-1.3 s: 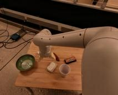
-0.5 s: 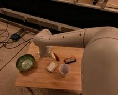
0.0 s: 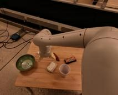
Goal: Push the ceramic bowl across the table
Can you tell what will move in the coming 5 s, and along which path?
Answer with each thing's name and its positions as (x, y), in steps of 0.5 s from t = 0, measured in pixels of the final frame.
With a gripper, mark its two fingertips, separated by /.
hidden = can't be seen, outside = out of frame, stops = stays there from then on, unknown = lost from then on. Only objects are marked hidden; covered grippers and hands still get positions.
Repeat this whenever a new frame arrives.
green ceramic bowl: (25, 63) (25, 63) (24, 64) (23, 64) (22, 65) (22, 65) (21, 65) (20, 66) (19, 66) (19, 67) (19, 67)
robot's right gripper: (41, 62)/(55, 61) (41, 62)/(55, 61) (43, 62)/(56, 60) (47, 61)/(56, 59) (44, 60)/(52, 57) (39, 59)/(47, 55) (31, 58)/(38, 54) (28, 58)/(35, 55) (26, 58)/(34, 55) (27, 57)/(35, 54) (27, 58)/(35, 54)

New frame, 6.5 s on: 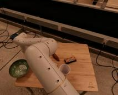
robot's right gripper: (26, 58)/(34, 54) (25, 57)/(33, 54) (25, 57)/(33, 54) (25, 58)/(35, 53) (30, 58)/(40, 53) (35, 59)/(45, 55) (33, 64)/(44, 60) (38, 67)/(44, 65) (39, 66)/(40, 65) (36, 65)/(37, 64) (35, 65)/(36, 65)

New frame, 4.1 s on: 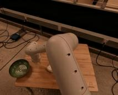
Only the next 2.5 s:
green ceramic bowl: (19, 69) (19, 69) (19, 69) (18, 69) (16, 74) (15, 80)
robot's right gripper: (39, 66)/(40, 65) (36, 65)/(37, 64) (35, 65)/(36, 65) (33, 66)/(34, 66) (30, 66)/(31, 66) (31, 66)/(31, 65)

